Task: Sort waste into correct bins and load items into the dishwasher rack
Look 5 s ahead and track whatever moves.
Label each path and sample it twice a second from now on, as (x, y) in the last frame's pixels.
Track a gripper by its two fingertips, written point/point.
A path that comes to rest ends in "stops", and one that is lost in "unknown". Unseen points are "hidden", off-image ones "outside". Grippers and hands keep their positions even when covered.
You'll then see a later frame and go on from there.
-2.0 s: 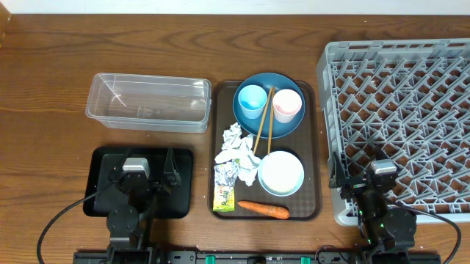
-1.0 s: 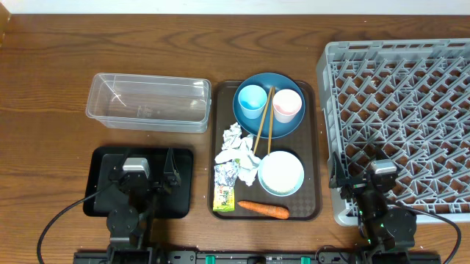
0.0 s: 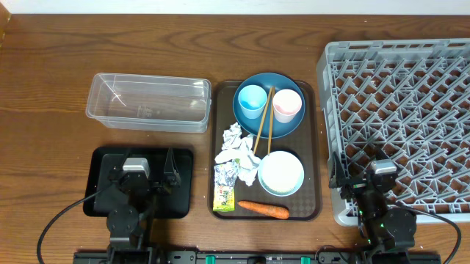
robot's left gripper: (132, 149)/(171, 149) (132, 149)/(171, 149) (132, 149)/(171, 149) (132, 149)/(171, 149) (138, 148)/(176, 150) (180, 153)/(206, 169) (169, 170)/(200, 179) (168, 172)/(202, 165) (165, 179)/(178, 175) (157, 178)/(169, 174) (162, 185)/(173, 180)

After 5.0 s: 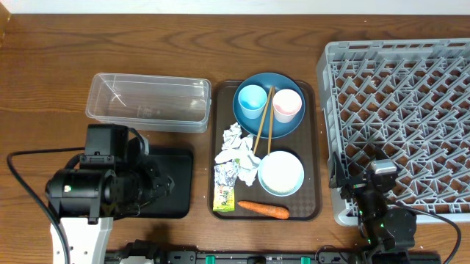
yellow and silver foil wrapper: (225, 186) (225, 186) (225, 186) (225, 186) (225, 186) (225, 186) (224, 187) (225, 188) (221, 182) (206, 146) (173, 102)
robot's left gripper: (162, 185)/(173, 180) (182, 183)/(194, 179) (206, 182)/(219, 181) (212, 177)/(227, 176) (213, 178)/(228, 178) (217, 173)/(231, 172) (215, 185)/(228, 184) (221, 184)/(222, 184) (220, 179)/(221, 179) (197, 137)/(197, 136) (157, 98)/(158, 97)

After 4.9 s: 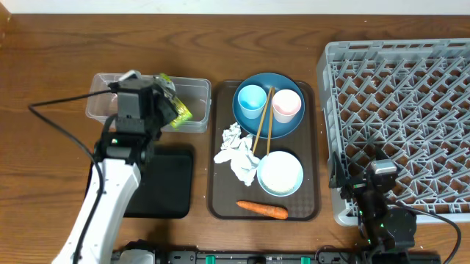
yellow and silver foil wrapper: (173, 101) (173, 106) (174, 111) (174, 115) stops
robot's left gripper: (159, 99)/(160, 98) (147, 105)/(158, 100) (150, 121)/(169, 114) (201, 160)/(220, 158) (212, 158)/(233, 156) (215, 148)/(239, 145) (219, 146)/(241, 143) (219, 144)/(241, 142) (225, 140)/(235, 140) (229, 135)/(230, 135) (198, 110)/(199, 110)

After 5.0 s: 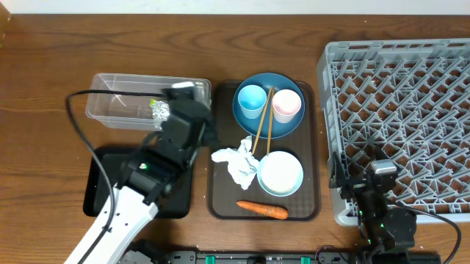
robot's left gripper: (198, 110)/(199, 110) (160, 102)/(161, 101) (138, 101)/(141, 99) (133, 96)/(153, 85) (191, 151)/(215, 147) (212, 152)/(236, 152) (216, 154)/(239, 154) (218, 156)/(239, 157) (229, 159)/(249, 161) (235, 161)/(236, 161) (235, 152)/(235, 152)

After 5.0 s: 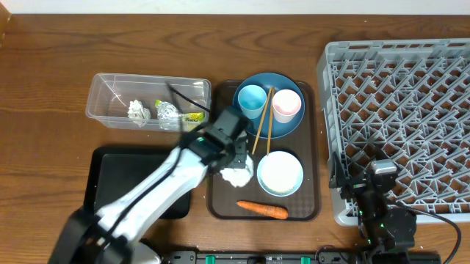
large white napkin: (236, 161) (209, 126) (173, 88) (171, 102) (167, 103) stops
robot's left gripper: (235, 152)/(235, 152) (200, 117)/(200, 116) (160, 87)/(161, 87) (147, 92)/(164, 85) (162, 135)/(185, 128) (180, 194)/(201, 183) (202, 186)/(220, 175) (235, 192)/(252, 183) (242, 204)/(257, 195) (251, 211)/(266, 203) (248, 212)/(263, 204)

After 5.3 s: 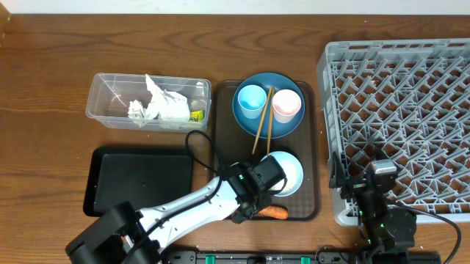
orange carrot: (264, 210) (264, 209) (259, 206) (255, 203) (255, 203) (255, 203) (255, 203) (255, 203) (253, 200) (245, 190) (229, 177)
robot's left gripper: (247, 212)/(262, 203) (246, 210)/(259, 202) (246, 206)/(254, 201) (235, 190)/(241, 186) (220, 176)/(232, 169) (236, 190)/(252, 181) (243, 203)/(258, 192) (246, 207)/(259, 196) (250, 204)/(255, 199) (243, 185)/(249, 181) (201, 165)/(205, 160)

